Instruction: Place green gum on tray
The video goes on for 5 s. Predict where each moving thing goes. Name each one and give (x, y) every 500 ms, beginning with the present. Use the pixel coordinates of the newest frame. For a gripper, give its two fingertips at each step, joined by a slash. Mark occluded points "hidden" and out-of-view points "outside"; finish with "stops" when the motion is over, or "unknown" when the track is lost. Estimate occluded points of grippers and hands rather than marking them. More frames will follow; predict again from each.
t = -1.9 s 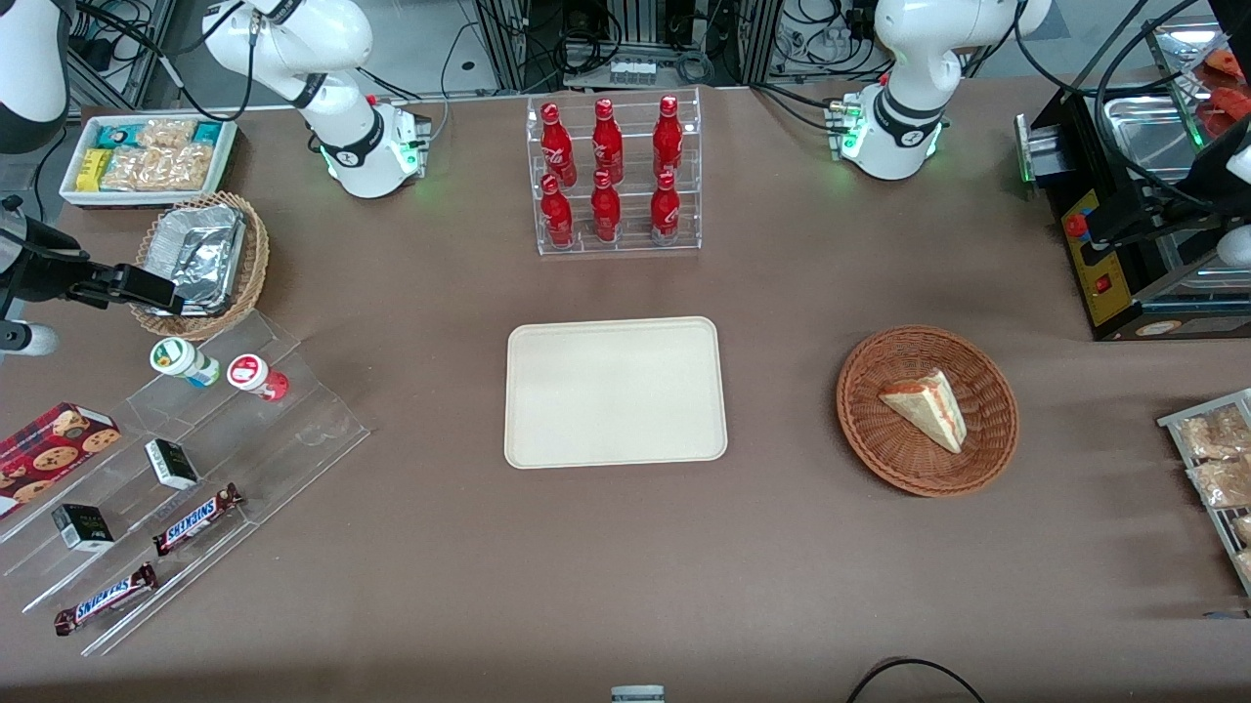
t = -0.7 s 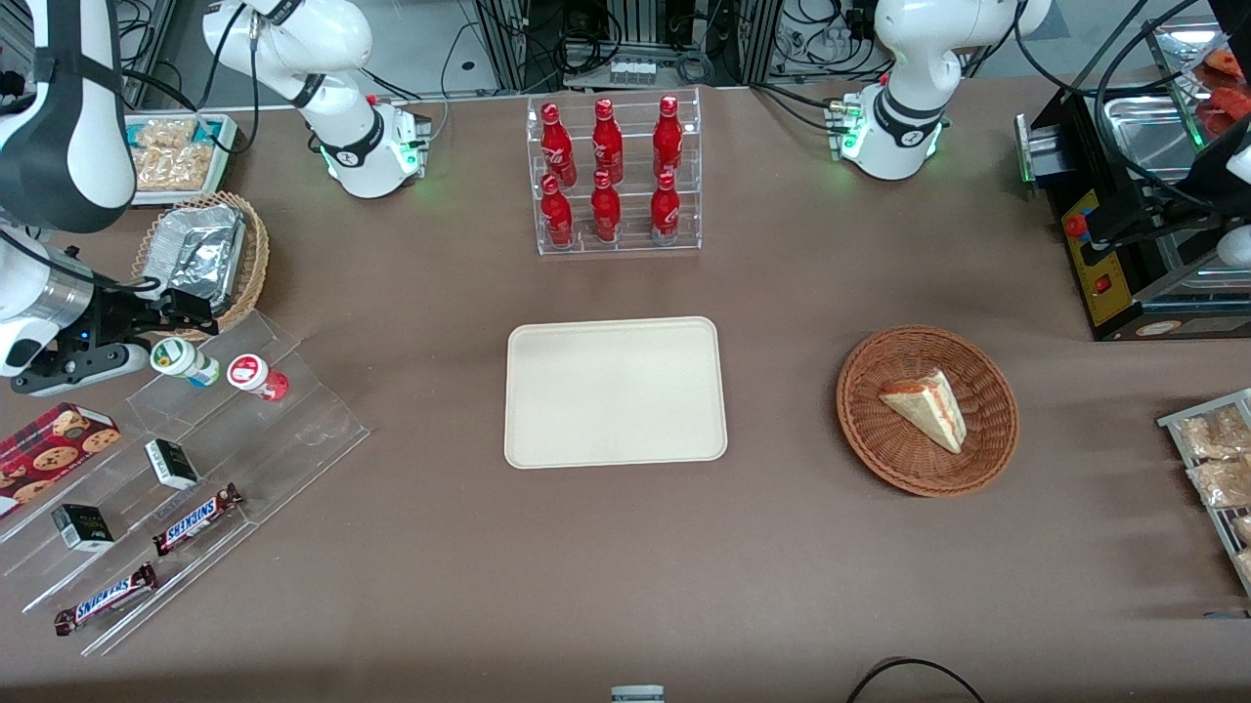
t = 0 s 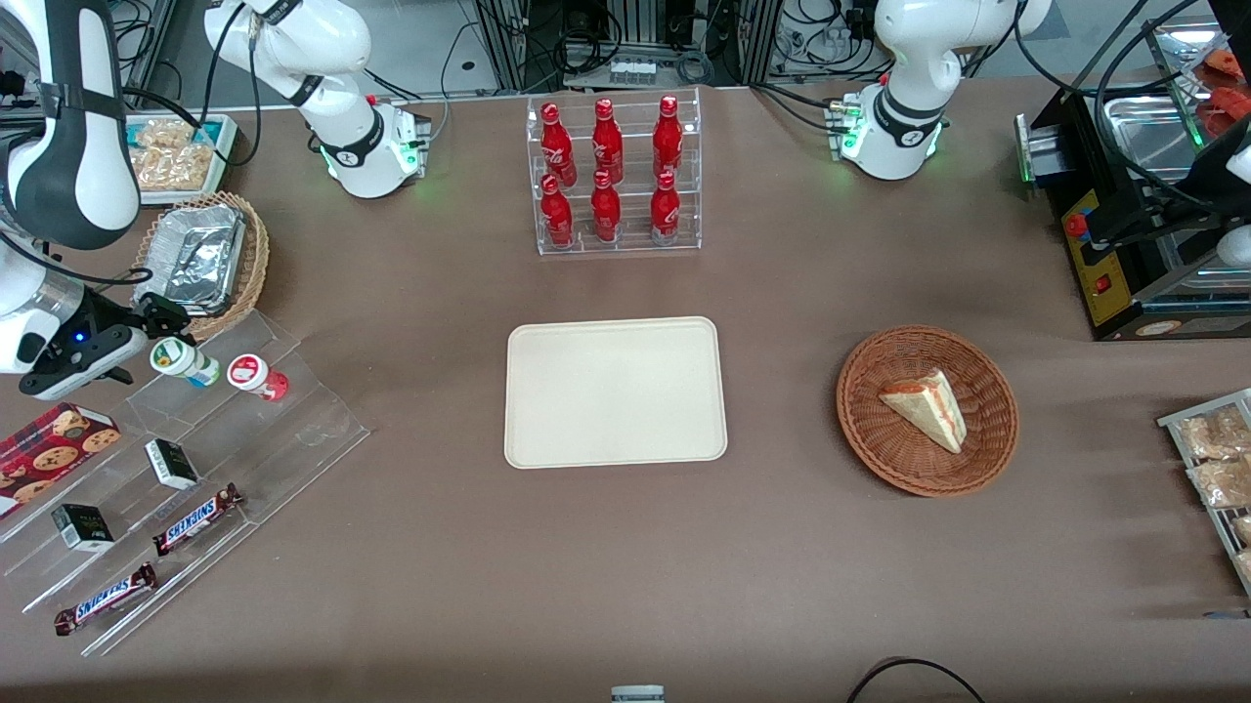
green gum bottle: (184, 361) (184, 361) (184, 361) (182, 360) (178, 358) (173, 355) (168, 344) (177, 311) (297, 282) (435, 284) hidden
gripper: (132, 378)/(190, 344) (130, 384)/(188, 349) (139, 375)/(194, 342) (146, 370)/(199, 337) (149, 370)/(200, 337) (161, 365)/(193, 344) (122, 350)/(157, 327) (147, 318)/(189, 290) (265, 281)/(309, 258) (408, 271)/(450, 259) (526, 287)/(565, 281)

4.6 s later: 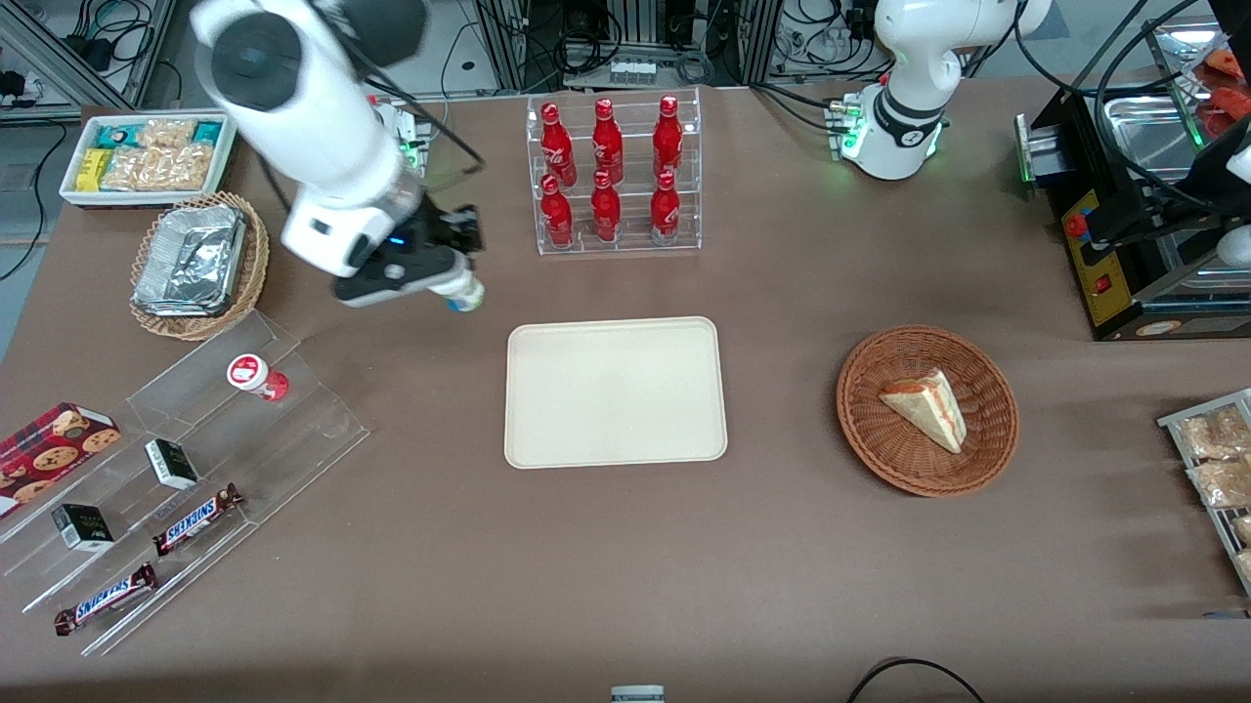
green gum bottle: (455, 285) hidden hidden hidden (612, 350) stops
gripper: (427, 276)/(468, 264) (539, 291)/(578, 286) (576, 331)/(611, 330) (597, 342)/(629, 342) (601, 340)/(633, 341) (603, 341)/(634, 341) (604, 345)/(635, 345) (593, 346)/(643, 347) (554, 345)/(610, 345) (427, 324)/(489, 321) (270, 309)/(333, 306)

